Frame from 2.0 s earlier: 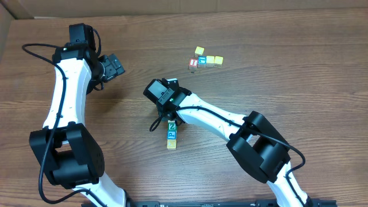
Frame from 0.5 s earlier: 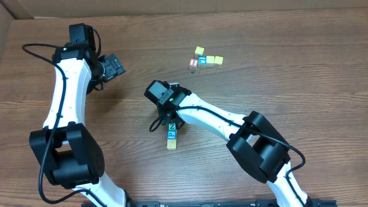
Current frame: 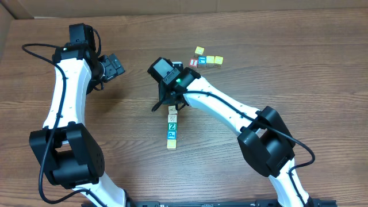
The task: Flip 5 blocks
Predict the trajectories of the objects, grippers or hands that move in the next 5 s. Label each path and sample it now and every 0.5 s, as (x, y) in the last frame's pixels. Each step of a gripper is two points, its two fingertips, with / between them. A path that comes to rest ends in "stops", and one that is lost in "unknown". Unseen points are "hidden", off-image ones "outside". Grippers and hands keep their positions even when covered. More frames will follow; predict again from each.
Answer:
robot's right gripper: (168, 95)/(177, 95) (177, 96)/(177, 96) (176, 100)/(176, 100) (174, 106)/(174, 106) (174, 101)/(176, 101) (214, 70)/(230, 72) (240, 64)/(266, 72) (240, 64)/(266, 72) (240, 64)/(266, 72) (243, 56)/(270, 64) (257, 37)/(288, 47)

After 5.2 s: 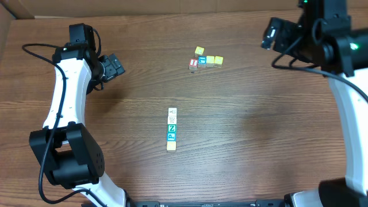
robot's right gripper: (268, 34)/(302, 43) (305, 19)/(347, 30) (357, 30)/outside (348, 78)/outside (336, 95)/outside (318, 104)/(354, 105) (303, 111)/(337, 109) (278, 113)/(308, 111) (274, 117)/(305, 114) stops

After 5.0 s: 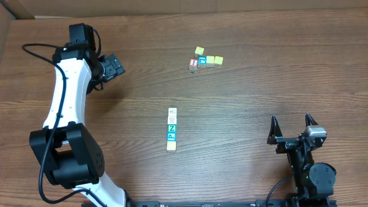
robot's left gripper: (94, 86)/(118, 72) (94, 86)/(118, 72) (94, 86)/(118, 72) (94, 86)/(118, 72) (94, 86)/(118, 72) (104, 72)/(132, 60) (142, 68)/(174, 63) (146, 69)/(178, 67) (143, 45)/(178, 41) (117, 33)/(159, 30) (84, 64)/(128, 63)

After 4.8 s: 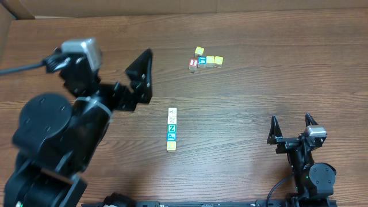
robot's left gripper: (101, 51)/(145, 52) (80, 77)/(118, 71) (82, 79)/(118, 84) (77, 97)/(114, 106) (71, 111)/(108, 121) (67, 119)/(105, 127) (86, 112)/(118, 116) (108, 116)/(135, 115) (114, 122)/(141, 121) stops

